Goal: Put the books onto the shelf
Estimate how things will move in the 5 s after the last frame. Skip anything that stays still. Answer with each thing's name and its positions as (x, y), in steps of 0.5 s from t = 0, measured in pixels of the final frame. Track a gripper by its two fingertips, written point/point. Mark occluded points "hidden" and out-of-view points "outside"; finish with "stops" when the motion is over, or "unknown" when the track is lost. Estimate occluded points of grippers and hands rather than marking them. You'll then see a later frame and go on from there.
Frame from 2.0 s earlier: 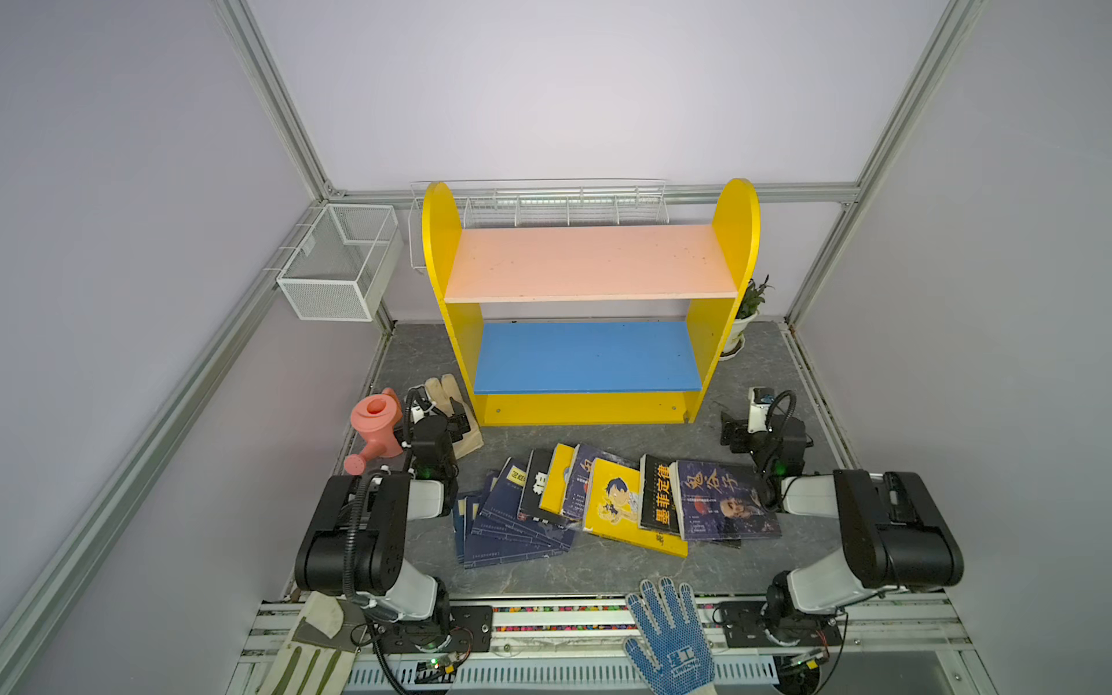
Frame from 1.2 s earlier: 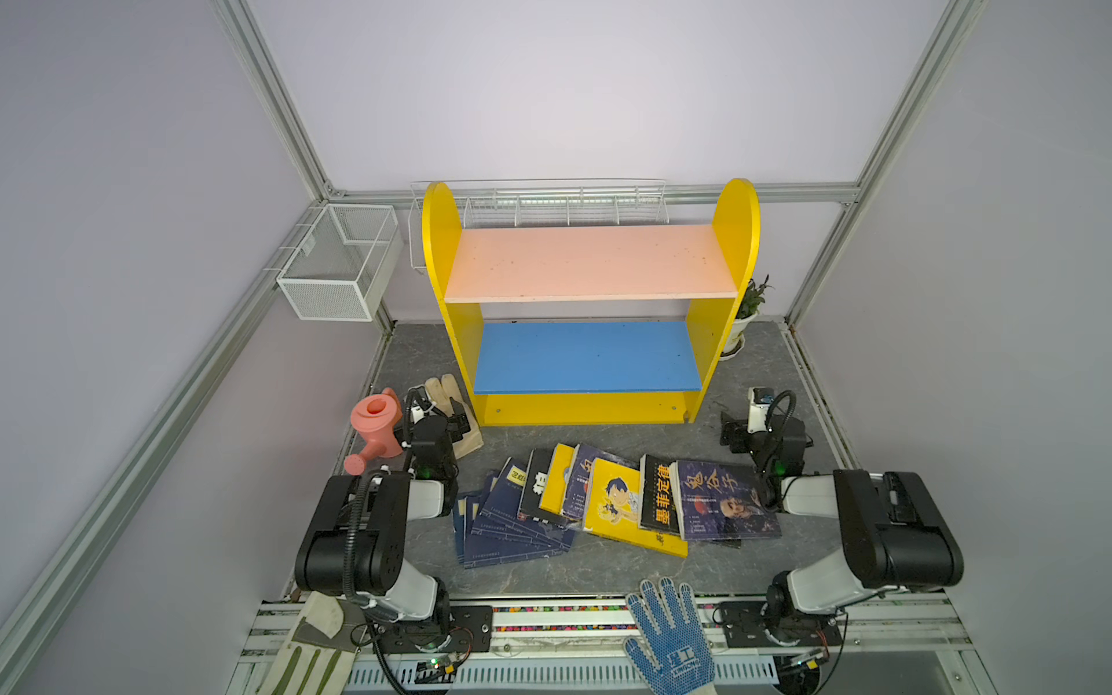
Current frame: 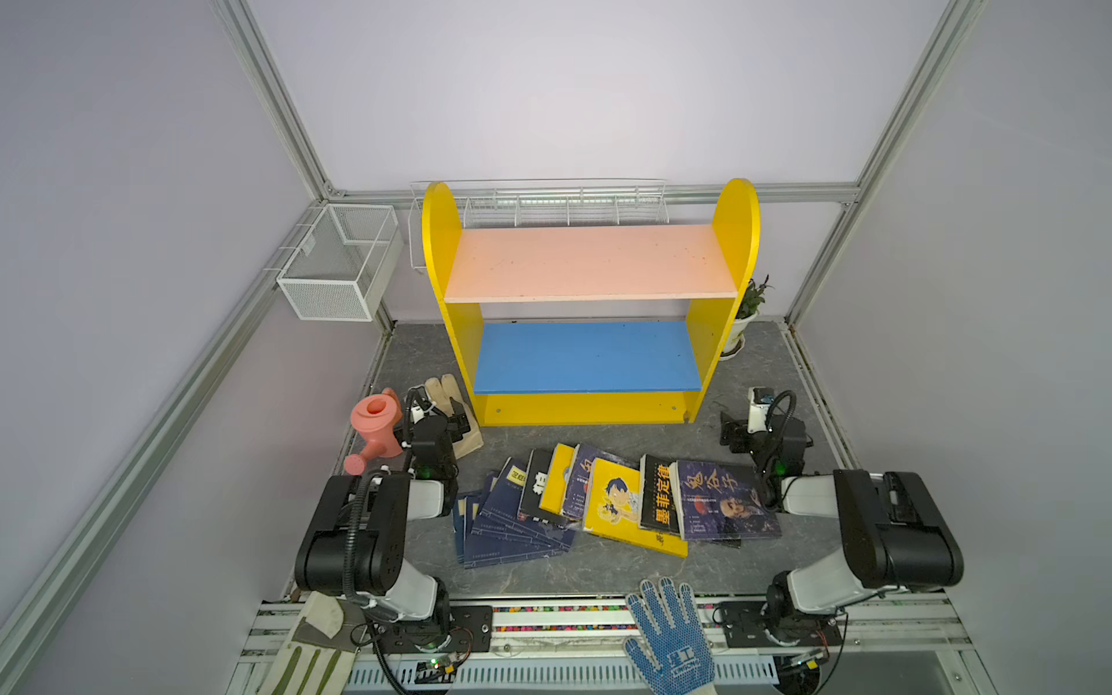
purple portrait book: (726, 499) (726, 499) (726, 499) (726, 499) (726, 499) (726, 499) (723, 499) (711, 483) (709, 476) (707, 464) (702, 452)
robot's left gripper: (408, 414)/(451, 401) (402, 403)/(446, 388) (394, 445)/(436, 414) (469, 444)/(515, 428) (566, 416)/(613, 425) (652, 412)/(691, 439) (668, 429)/(702, 458) (665, 441)/(684, 459) (670, 445)/(686, 461) (675, 447)/(690, 462) (616, 407)/(653, 421)
robot's right gripper: (722, 414)/(758, 413) (721, 414)/(757, 413) (754, 398)/(784, 420) (764, 457)/(778, 498) (772, 505)/(797, 549) (766, 521)/(786, 569) (750, 498)/(767, 544) (726, 467)/(739, 505) (733, 474)/(740, 492) (732, 461)/(734, 466) (731, 441)/(735, 444)

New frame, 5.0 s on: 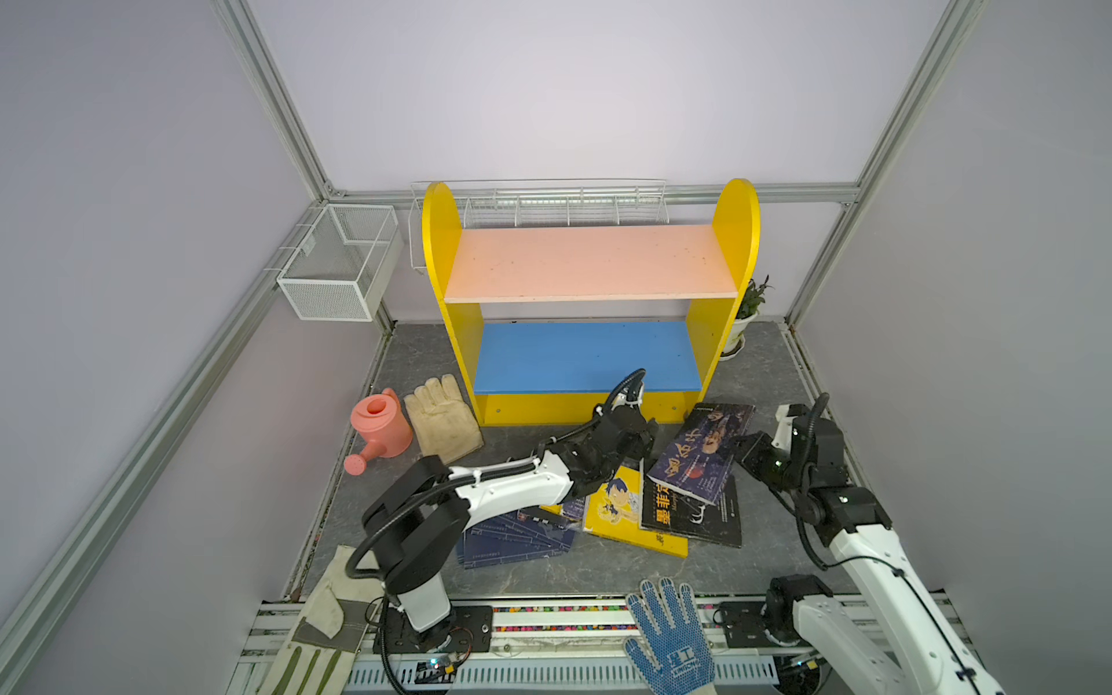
purple portrait book: (702, 452) (650, 415) (639, 348) (655, 353) (646, 372) (646, 372) (646, 372) (648, 356) stops
robot's left gripper: (617, 407)/(653, 421) (507, 415)/(545, 399) (486, 425)/(525, 405) (489, 426)/(531, 411) (510, 426)/(552, 416) (515, 426)/(557, 415) (512, 435)/(552, 424) (510, 435)/(551, 424) (528, 431)/(569, 425) (617, 442)/(657, 466) (616, 461)/(651, 492)
robot's right gripper: (731, 441)/(735, 444) (682, 402)/(685, 404) (664, 345)/(667, 348) (668, 353)/(672, 362) (667, 358)/(679, 388) (664, 387)/(666, 388) (632, 415)/(633, 415) (647, 393)/(648, 393) (666, 401)/(667, 401) (742, 463)/(768, 487) (717, 506)/(745, 525)

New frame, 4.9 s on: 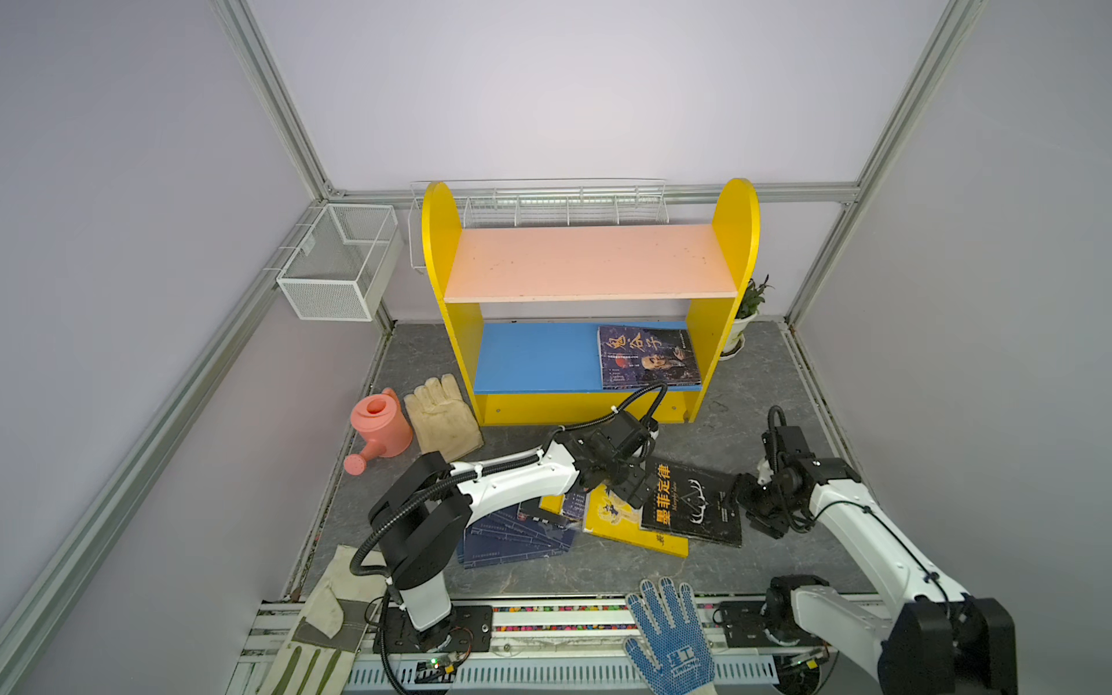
black book with orange title: (692, 502) (692, 502) (692, 502) (675, 496) (627, 477) (607, 471) (606, 469) (601, 468) (577, 462) (577, 403) (591, 372)
robot's left gripper: (616, 460)/(651, 491) (611, 464)/(647, 493) (598, 463)/(636, 489) (599, 467)/(634, 496) (566, 464)/(606, 486) (541, 474)/(583, 482) (551, 478)/(580, 481) (559, 468)/(562, 468) (539, 467)/(543, 467) (533, 422)/(537, 422) (555, 394)/(558, 393)
robot's right gripper: (723, 505)/(752, 524) (682, 504)/(708, 514) (704, 488)/(733, 501) (694, 510)/(722, 519) (643, 490)/(666, 489) (628, 483)/(650, 479) (626, 481)/(648, 477) (627, 480)/(649, 476) (637, 440)/(662, 435) (632, 409)/(652, 408) (621, 394)/(636, 397)

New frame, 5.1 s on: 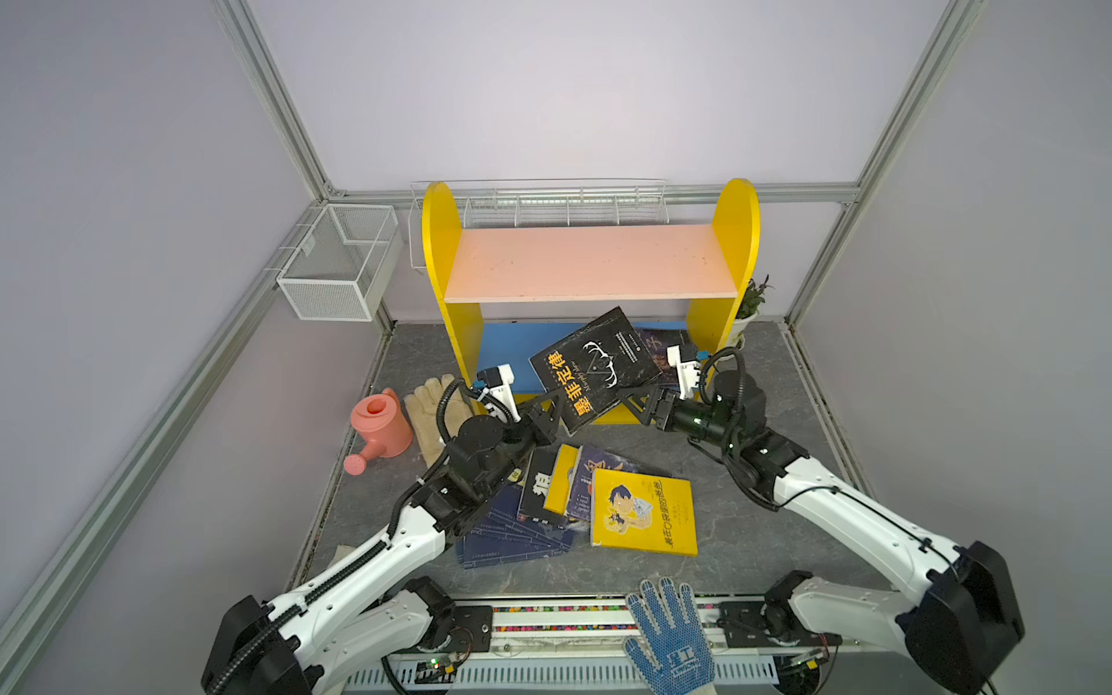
black book with orange title: (594, 368) (598, 360) (599, 360) (630, 344) (649, 341) (649, 354) stops
robot's left gripper: (558, 392)/(561, 391) (565, 385)/(567, 384) (554, 393)/(567, 388) (529, 401)/(550, 392) (522, 408)/(544, 399) (524, 409)/(547, 400) (522, 414)/(545, 404) (513, 428)/(538, 416) (512, 430)/(538, 417) (515, 429)/(543, 418) (562, 443)/(592, 449)
robot's right gripper: (618, 393)/(632, 396) (609, 384)/(618, 389) (606, 382)/(609, 384) (631, 358)/(633, 361) (648, 353)/(651, 357) (648, 361)/(663, 385) (648, 376)/(665, 398) (659, 404)/(664, 408) (652, 388)/(655, 390) (653, 385)/(657, 388) (673, 441)/(698, 448)

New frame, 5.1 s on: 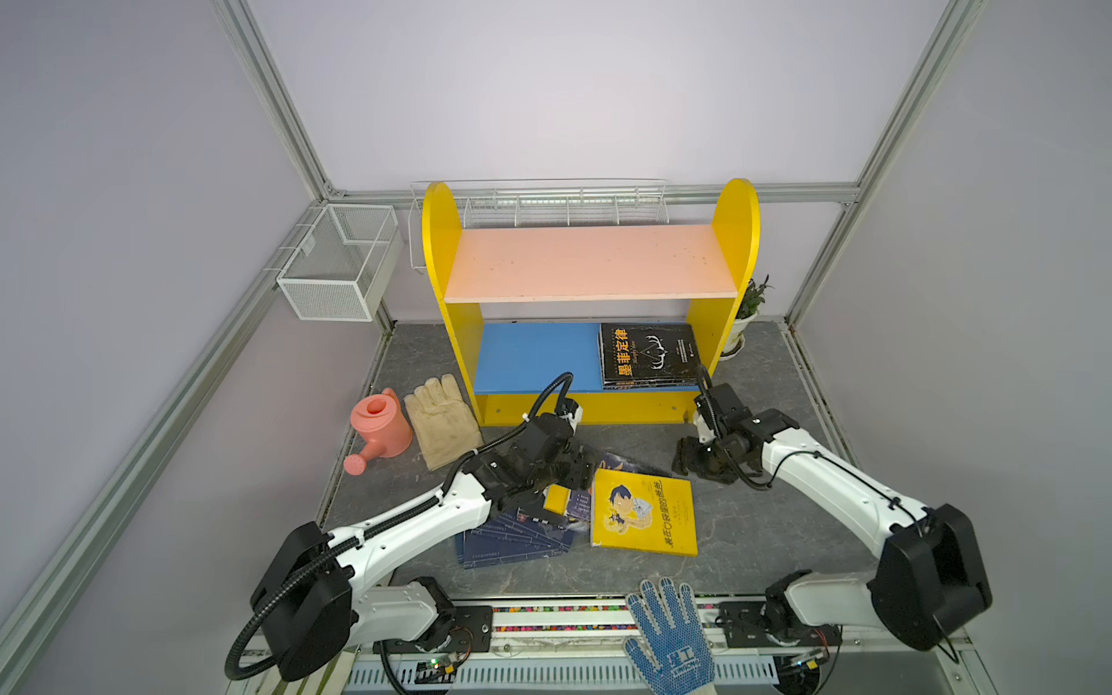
yellow cartoon book: (643, 511) (643, 511) (612, 493) (589, 490) (579, 475) (566, 432) (580, 390) (591, 376) (617, 354) (646, 334) (652, 335)
robot's left gripper: (567, 450)/(599, 460) (574, 479)/(604, 495) (560, 474)/(592, 484) (536, 480)/(562, 482) (540, 470)/(544, 470) (525, 428)/(529, 428) (539, 390)/(542, 389) (542, 385)/(551, 383) (518, 400)/(545, 387) (509, 409)/(539, 394) (506, 417)/(536, 403)
robot's right gripper: (673, 467)/(702, 473) (666, 532)/(693, 540) (644, 490)/(664, 493) (615, 481)/(634, 480) (622, 468)/(642, 468) (621, 420)/(640, 422) (608, 398)/(621, 401) (604, 395)/(606, 396) (623, 369)/(627, 370) (652, 342)/(656, 346) (652, 341)/(655, 346)

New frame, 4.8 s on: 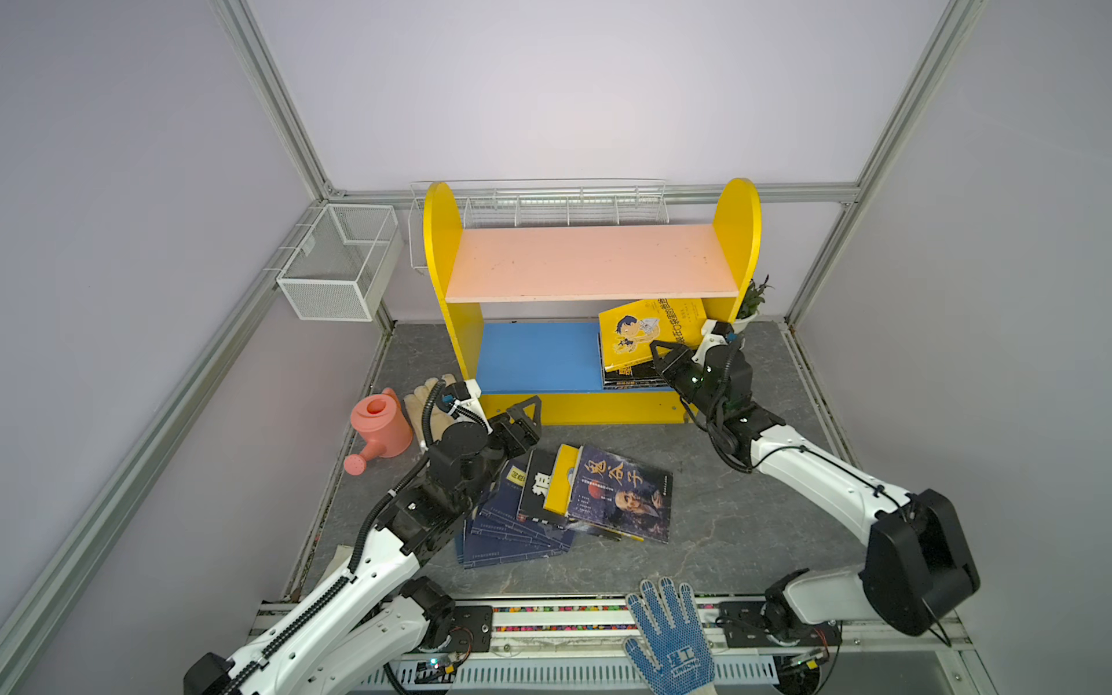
purple portrait book: (620, 493) (620, 493) (620, 493) (620, 493) (620, 493) (620, 493) (620, 493) (616, 493) (611, 482) (597, 447) (582, 395)
robot's left gripper: (508, 414)/(537, 400) (507, 418)/(536, 404) (510, 419)/(541, 406) (510, 428)/(543, 413) (508, 432)/(543, 419) (511, 435)/(548, 426) (544, 449)/(581, 453) (561, 476)/(595, 487) (571, 477)/(581, 479) (565, 455)/(569, 456) (543, 404)/(547, 403)
robot's right gripper: (654, 342)/(657, 347) (648, 340)/(659, 360) (657, 366)/(671, 390) (659, 380)/(661, 381) (650, 381)/(651, 382) (655, 380)/(657, 380) (667, 452)/(691, 459) (648, 519)/(670, 524) (637, 504)/(655, 505) (640, 445)/(658, 446) (625, 404)/(641, 404)

